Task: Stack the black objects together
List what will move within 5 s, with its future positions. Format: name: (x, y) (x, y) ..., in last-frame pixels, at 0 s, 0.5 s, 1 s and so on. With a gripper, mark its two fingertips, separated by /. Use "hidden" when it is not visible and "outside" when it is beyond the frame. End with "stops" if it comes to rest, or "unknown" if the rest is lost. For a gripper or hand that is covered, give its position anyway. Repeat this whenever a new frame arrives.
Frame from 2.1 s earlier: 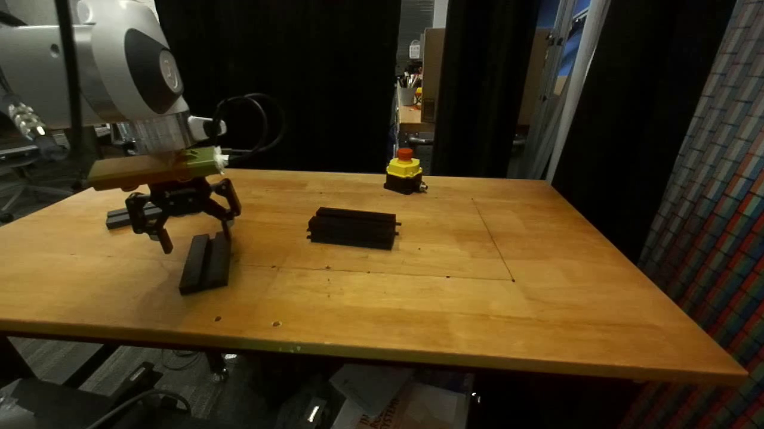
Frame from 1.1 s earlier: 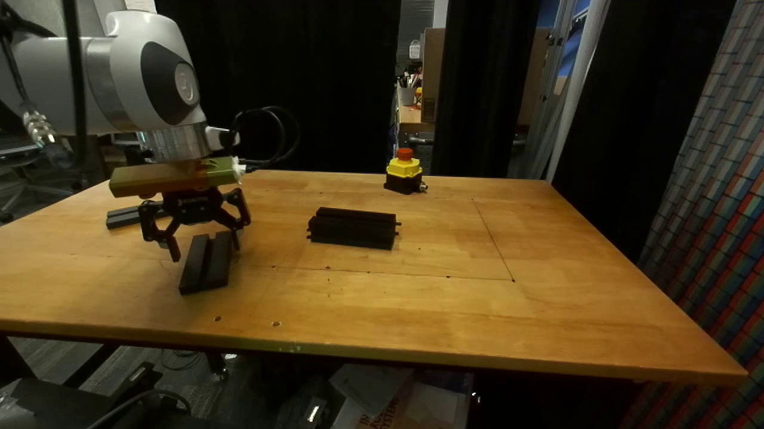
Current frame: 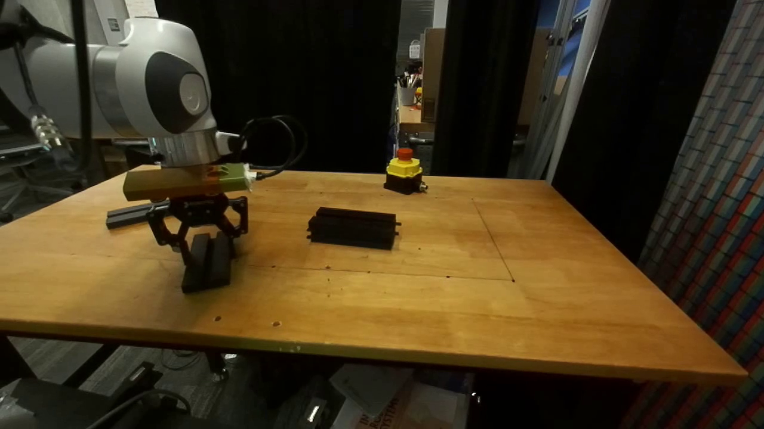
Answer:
black grooved rail piece: (208, 261) (227, 246) (277, 203) (321, 192) (337, 194) (347, 200) (355, 205) (353, 209) (351, 212) stops
gripper: (232, 255)/(192, 262) (248, 240)/(208, 248) (292, 200)/(255, 207) (336, 186)/(308, 194) (350, 194)/(332, 204) (357, 193)/(346, 206) (362, 201)/(351, 215) (359, 206)/(349, 220) stops

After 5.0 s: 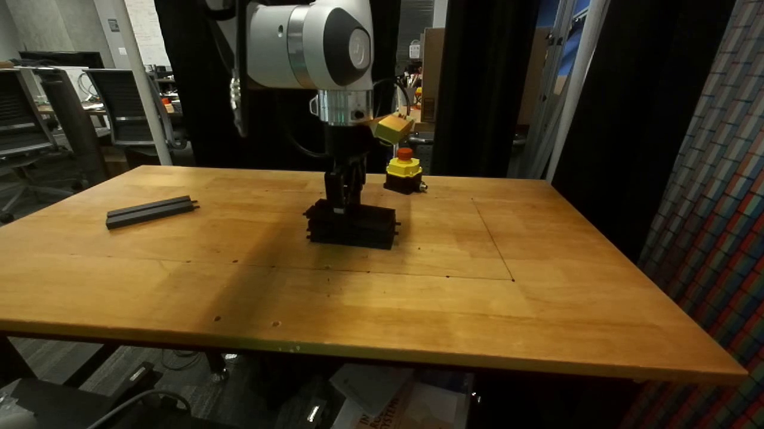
gripper: (355, 210)/(345, 224) (356, 209)/(346, 223) (356, 209)/(346, 223) (356, 209)/(346, 223) (356, 210)/(346, 223) (359, 206)/(345, 225) (354, 199)/(339, 217) (314, 179)/(288, 192) (253, 184)/(212, 194) (201, 196)/(149, 200) (167, 207)/(115, 203)

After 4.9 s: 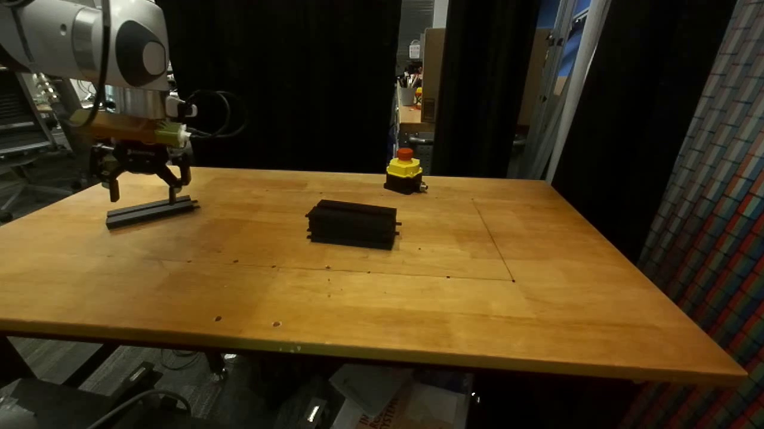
black grooved rail piece: (150, 212) (150, 212) (150, 212) (150, 212) (150, 212) (150, 212) (151, 212) (152, 210) (155, 209) (160, 208) (165, 206)
gripper: (173, 203)/(120, 201) (161, 213)/(118, 203) (166, 203)/(137, 187) (157, 205)/(144, 186) (147, 199)/(149, 179) (135, 201)/(152, 187) (129, 204)/(131, 193) (145, 211)/(140, 200) (156, 213)/(148, 199) (160, 215)/(152, 200) (167, 215)/(159, 198)

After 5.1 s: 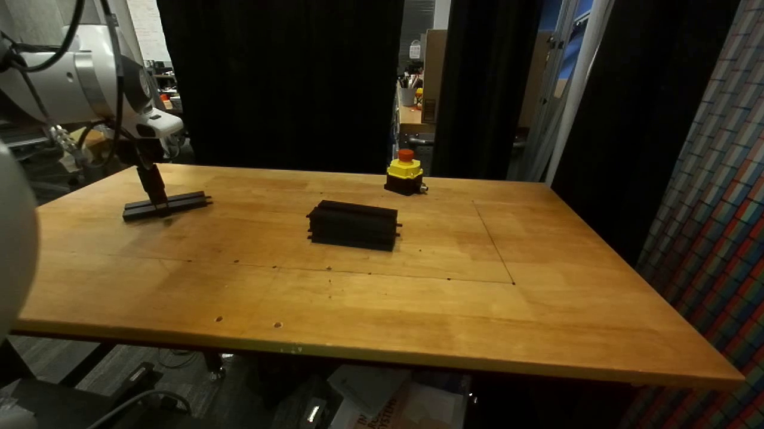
black grooved rail piece: (166, 206) (167, 206) (167, 206) (167, 206) (167, 206) (170, 207) (204, 195) (239, 182) (285, 162) (318, 161) (336, 171)
gripper: (167, 215)/(160, 198) (167, 214)/(160, 198) (169, 211)/(162, 193) (169, 212)/(162, 194) (171, 215)/(163, 198) (173, 214)/(168, 203) (190, 213)/(185, 202) (240, 191)/(236, 179) (290, 168)/(288, 156) (317, 168)/(317, 155) (341, 185)/(342, 170)

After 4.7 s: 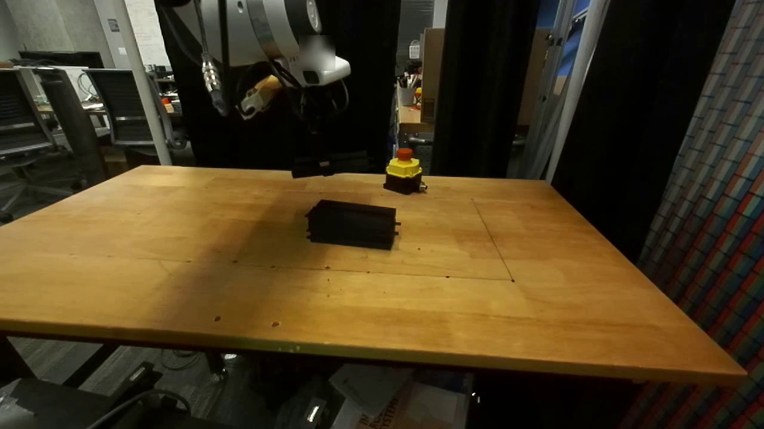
black grooved rail piece: (332, 164) (339, 177) (346, 190) (350, 196) (351, 197) (351, 200) (351, 204) stops
gripper: (331, 174)/(331, 160) (345, 193)/(346, 177) (346, 202)/(348, 185) (347, 209)/(350, 191) (347, 209)/(352, 191) (346, 211)/(352, 193) (346, 215)/(352, 197) (346, 217)/(353, 198) (347, 217)/(354, 199) (348, 218)/(355, 200) (345, 224)/(356, 200)

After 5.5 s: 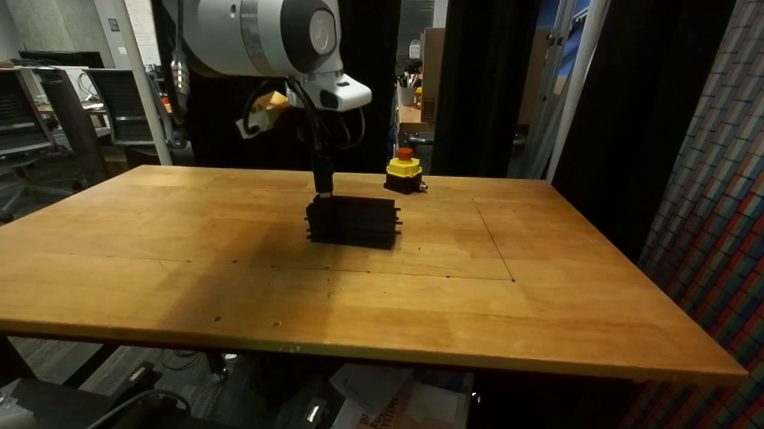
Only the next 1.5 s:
gripper: (329, 207)/(328, 184) (311, 169)/(289, 153) (283, 120)/(227, 112) (283, 98)/(186, 99)

